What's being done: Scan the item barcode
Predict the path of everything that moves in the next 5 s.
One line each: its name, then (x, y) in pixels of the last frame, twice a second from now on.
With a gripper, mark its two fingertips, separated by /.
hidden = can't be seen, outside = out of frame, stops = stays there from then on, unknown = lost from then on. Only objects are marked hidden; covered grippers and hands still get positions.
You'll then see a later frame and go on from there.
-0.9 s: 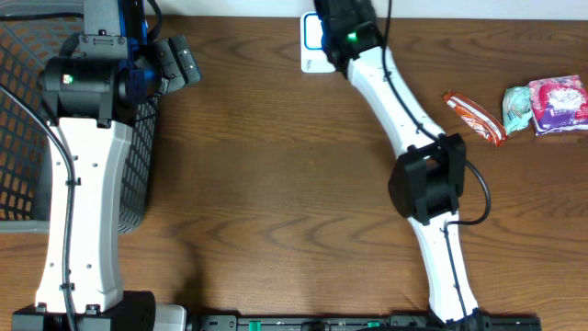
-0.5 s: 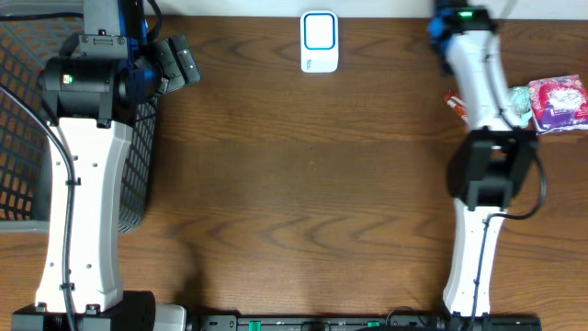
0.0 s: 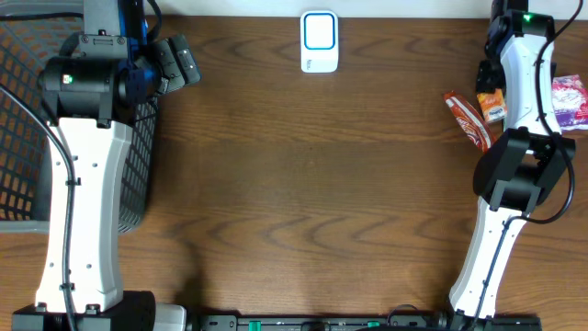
robot's left gripper: (131, 78)/(184, 60) (131, 78)/(184, 60) (131, 78)/(184, 60) (131, 78)/(184, 60) (131, 78)/(184, 60) (131, 78)/(184, 60) (131, 78)/(184, 60) (131, 78)/(184, 60) (131, 78)/(184, 60) (131, 78)/(184, 60) (123, 91)/(178, 75)
robot's right gripper: (498, 90)/(544, 93) (488, 63)/(545, 79) (438, 125)/(502, 130) (432, 195)/(494, 197) (429, 194)/(490, 188) (429, 204)/(487, 191) (408, 195)/(460, 180) stops

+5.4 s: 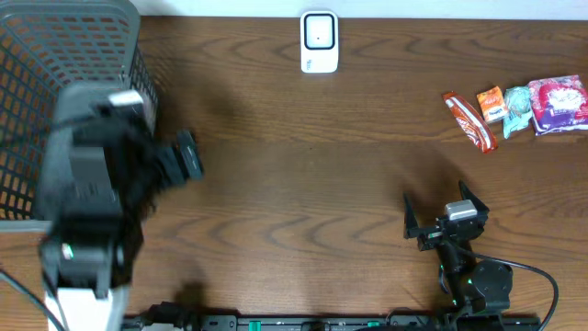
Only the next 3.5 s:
robot's left gripper: (140, 143)/(195, 138) (162, 201)/(212, 208) (165, 184)/(215, 192) stops

